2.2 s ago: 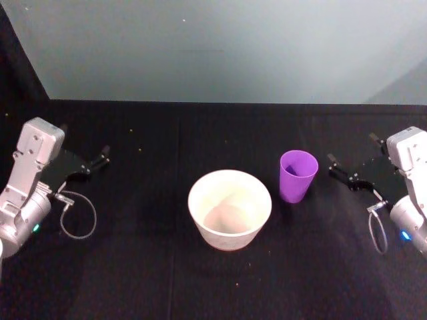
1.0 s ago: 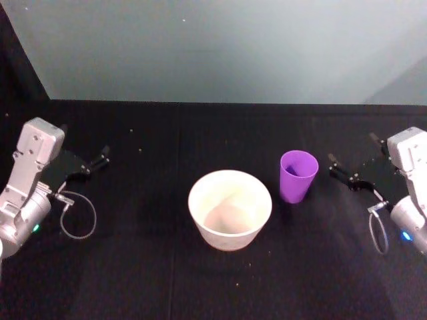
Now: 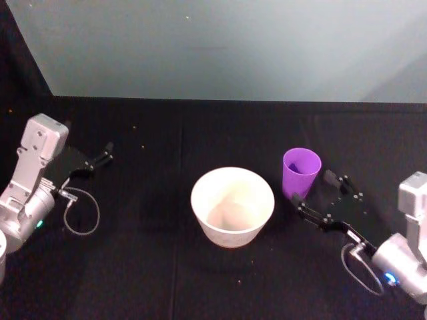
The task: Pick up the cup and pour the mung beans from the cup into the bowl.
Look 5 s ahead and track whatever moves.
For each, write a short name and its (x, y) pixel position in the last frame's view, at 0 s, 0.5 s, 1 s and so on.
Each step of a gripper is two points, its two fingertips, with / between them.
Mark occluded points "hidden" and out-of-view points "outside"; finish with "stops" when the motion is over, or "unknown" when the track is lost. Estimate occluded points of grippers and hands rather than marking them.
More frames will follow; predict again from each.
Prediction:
purple plastic cup: (300, 173) (300, 173) (300, 173) (297, 175) (302, 168) (308, 159) (321, 136) (335, 114) (344, 101) stops
robot's right gripper: (291, 196)/(323, 174) (280, 177)/(312, 158) (275, 171)/(307, 153) (275, 171)/(307, 153) (278, 169)/(303, 155) (290, 149)/(316, 135) (321, 94)/(351, 80) stops

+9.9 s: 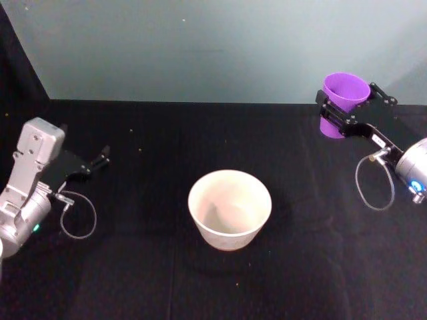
purple plastic cup: (343, 104) (338, 94) (333, 84) (308, 111) (288, 137) (278, 156) (279, 159) (280, 162) (280, 160) (279, 158) (277, 157)
mung beans: hidden hidden hidden hidden (296, 145) (287, 161) (285, 163) (283, 165) (278, 168) (272, 170) (262, 178)
robot's right gripper: (321, 93)/(352, 79) (329, 80)/(359, 67) (317, 66)/(344, 52) (288, 112)/(312, 88) (270, 152)/(288, 120) (262, 173)/(275, 139) (263, 173)/(271, 140) (264, 175)/(267, 144) (263, 173)/(262, 145) (259, 171)/(256, 146) (258, 171)/(253, 147)

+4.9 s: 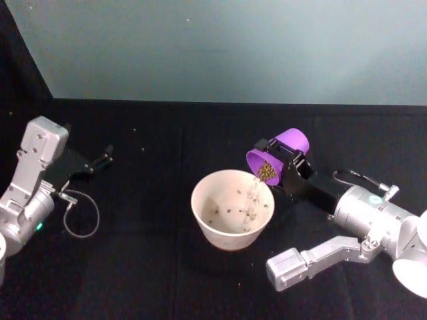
purple plastic cup: (278, 157) (276, 156) (275, 153) (284, 146) (294, 138) (303, 131) (314, 148) (324, 165) (328, 177) (319, 181) (311, 185)
mung beans: (267, 173) (243, 199) (231, 211) (229, 213) stops
robot's right gripper: (258, 171)/(254, 146) (257, 171)/(250, 149) (257, 170)/(249, 151) (256, 166)/(247, 148) (260, 159)/(252, 141) (284, 139)/(294, 111) (308, 143)/(333, 115) (315, 161)/(340, 140) (307, 172)/(331, 155) (293, 181)/(316, 164) (289, 184)/(311, 167)

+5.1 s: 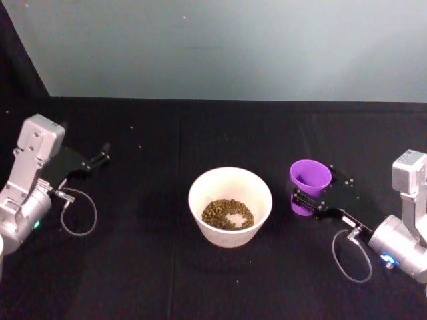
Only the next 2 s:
robot's right gripper: (289, 185)/(312, 166) (288, 185)/(318, 161) (321, 146)/(358, 128) (367, 133)/(413, 124) (369, 135)/(414, 126)

